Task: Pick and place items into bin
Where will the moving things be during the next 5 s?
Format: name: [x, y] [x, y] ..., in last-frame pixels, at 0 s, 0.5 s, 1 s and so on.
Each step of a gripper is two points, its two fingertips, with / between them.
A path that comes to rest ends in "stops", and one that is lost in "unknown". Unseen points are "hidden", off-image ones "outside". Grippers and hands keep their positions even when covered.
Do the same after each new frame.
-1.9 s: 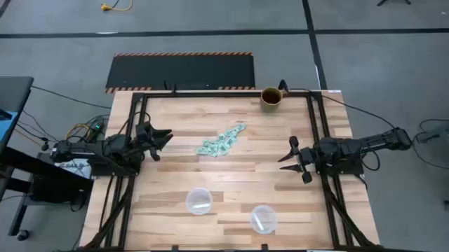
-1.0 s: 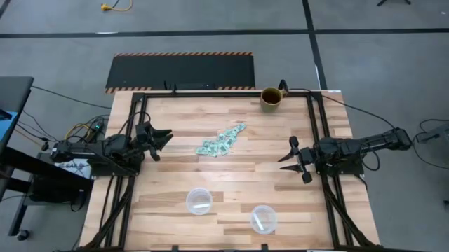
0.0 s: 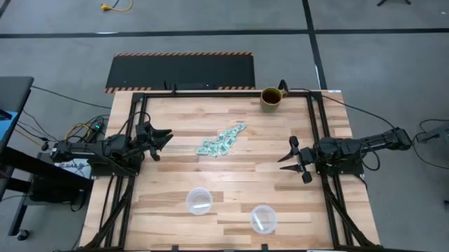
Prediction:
robot's left gripper: [172, 131]/[174, 135] [172, 131]/[174, 135] [172, 131]/[174, 135] [172, 131]/[174, 135] [172, 131]/[174, 135] [172, 131]/[174, 135] [175, 138]/[175, 144] [175, 154]/[174, 160] [176, 151]/[175, 157] stops
robot's right gripper: [280, 168]/[278, 162] [280, 168]/[278, 162] [280, 168]/[278, 162] [280, 168]/[278, 162] [280, 168]/[278, 162] [280, 168]/[278, 162] [276, 152]/[276, 147] [280, 140]/[279, 137] [286, 126]/[285, 122] [250, 125]/[252, 118] [229, 137]/[229, 132]

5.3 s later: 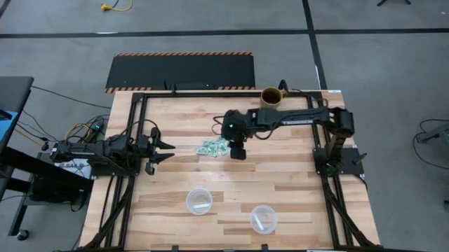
green wrapped candy: [229, 141] hidden hidden hidden hidden hidden hidden [260, 149] [268, 171] hidden hidden
green wrapped candy: [225, 146] hidden hidden hidden [225, 146] [226, 145] [227, 145] [246, 149] [267, 173] hidden hidden
robot's right gripper: [227, 146]/[227, 141] [229, 153]/[229, 147] [227, 148]/[227, 143] [227, 146]/[227, 140] [228, 148]/[228, 143] [229, 149]/[229, 145] [232, 150]/[232, 150] [250, 148]/[251, 148] [271, 177]/[271, 177] [279, 211]/[279, 211] [271, 226]/[271, 226]

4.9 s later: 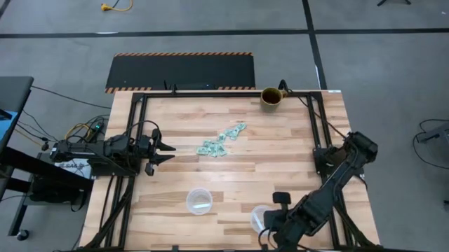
robot's right gripper: [273, 224]/[273, 224] [265, 225]/[265, 225] [265, 227]/[265, 222] [257, 224]/[257, 217] [231, 185]/[231, 179] [228, 142]/[229, 137] [239, 124]/[239, 119] [237, 123]/[237, 118] [236, 130]/[236, 125] [237, 131]/[238, 127] [239, 131]/[240, 127]

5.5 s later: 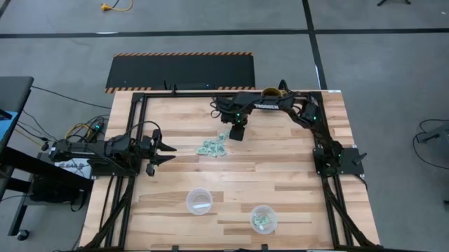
robot's right gripper: [238, 130]/[239, 126] [240, 132]/[241, 127] [241, 132]/[242, 130] [237, 127]/[237, 127] [237, 126]/[237, 126] [237, 139]/[237, 139] [248, 169]/[248, 169] [271, 208]/[271, 208] [270, 225]/[270, 225] [263, 220]/[263, 219] [262, 221]/[263, 215]

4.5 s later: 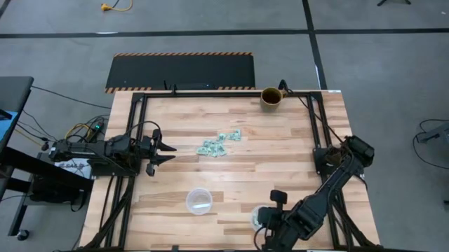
robot's right gripper: [263, 220]/[263, 219] [262, 221]/[263, 215] [250, 184]/[251, 179] [231, 144]/[233, 139] [226, 140]/[228, 132] [231, 143]/[233, 137] [230, 142]/[232, 136] [233, 140]/[233, 139] [227, 135]/[227, 134] [229, 140]/[231, 135] [231, 142]/[233, 136]

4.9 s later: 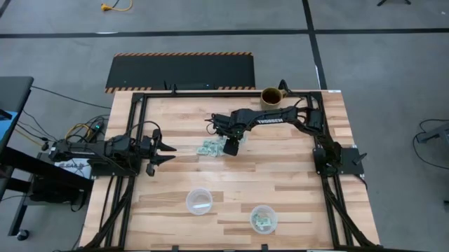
robot's right gripper: [231, 142]/[233, 136] [234, 140]/[235, 138] [233, 139]/[233, 139] [239, 140]/[239, 140] [263, 172]/[263, 172] [267, 204]/[267, 204] [269, 224]/[269, 223] [264, 225]/[264, 222] [258, 222]/[258, 218] [240, 169]/[241, 166] [234, 143]/[238, 138]

